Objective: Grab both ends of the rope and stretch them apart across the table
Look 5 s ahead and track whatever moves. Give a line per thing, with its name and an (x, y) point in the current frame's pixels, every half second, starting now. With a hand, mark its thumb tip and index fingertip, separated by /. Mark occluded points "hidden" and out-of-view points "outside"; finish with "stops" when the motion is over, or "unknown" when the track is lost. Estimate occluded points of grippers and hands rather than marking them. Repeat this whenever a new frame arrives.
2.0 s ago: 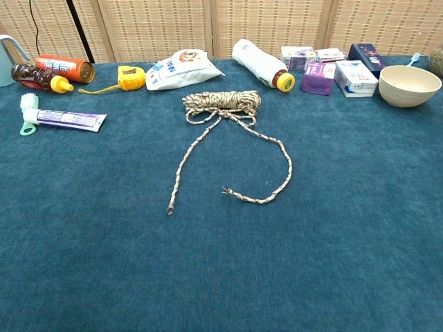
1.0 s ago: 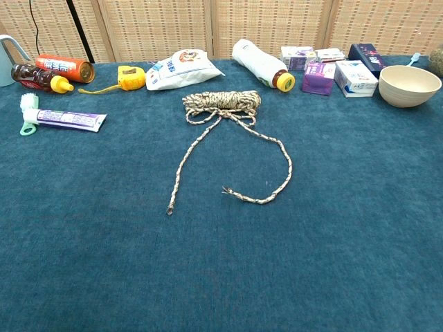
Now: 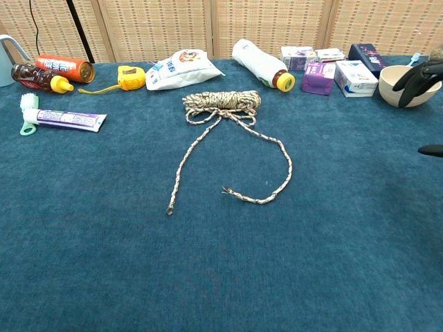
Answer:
right robot hand: (419, 150)/(401, 107) (339, 160)/(324, 132) (298, 174)/(291, 156) (286, 194)/(277, 176) (276, 194)/(263, 171) (271, 188)/(263, 177) (272, 193)/(265, 186) (271, 199)/(266, 193) (269, 201)/(267, 196) stops

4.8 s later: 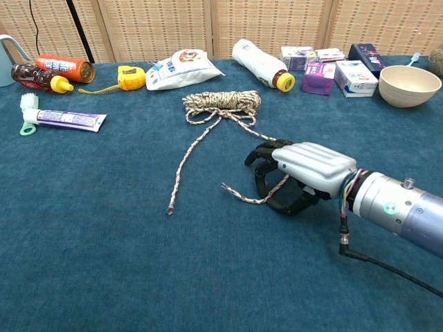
left robot hand: outside outside outside (11, 166)/(46, 122) (76, 172)/(98, 149) (117, 178)/(131, 164) (144, 186)/(154, 175) (157, 196)/(168, 185) (165, 201)/(180, 190) (172, 200)/(183, 193) (173, 199)/(177, 197)
right robot hand: (267, 201)/(264, 197) (266, 199)/(264, 194) (271, 190)/(268, 186) (273, 190)/(270, 186) (274, 191)/(272, 187) (277, 192)/(275, 187) (281, 193)/(279, 188) (287, 194)/(284, 190) (289, 194)/(288, 190) (292, 194)/(290, 190) (293, 194)/(292, 190)

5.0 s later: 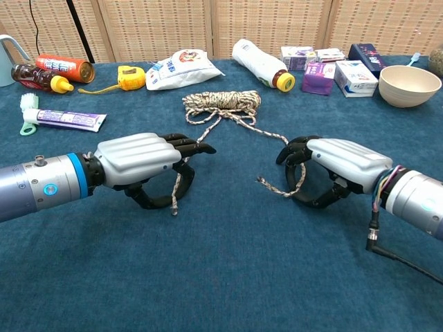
beige braided rope bundle: (229, 124) (228, 124) (227, 123) (226, 122) (222, 118) (218, 116) (217, 115) (217, 120) (215, 126) (208, 130) (205, 134)
left robot hand: (173, 199)/(177, 197) (167, 199)/(171, 196) (159, 192)/(163, 190) (144, 184)/(147, 182) (96, 169)/(100, 166) (43, 158)/(47, 154) outside outside outside outside outside
right robot hand: (293, 194)/(292, 190) (292, 196)/(291, 192) (291, 195)/(290, 191) (293, 191)/(291, 187) (311, 173)/(309, 169) (337, 157)/(336, 153) (368, 147)/(367, 142) (400, 138)/(400, 133) (423, 131)/(423, 127) (439, 126)/(439, 121) (436, 127)/(437, 122)

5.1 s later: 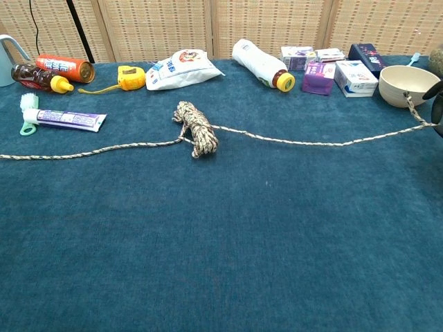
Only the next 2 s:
beige braided rope bundle: (205, 134) (200, 139) (197, 142) stops
left robot hand: outside outside (0, 142)/(27, 99) (0, 135)/(24, 87) outside
right robot hand: (435, 127)/(435, 122) (413, 134)/(400, 111) (406, 132)/(387, 89) (417, 124)/(399, 66) outside

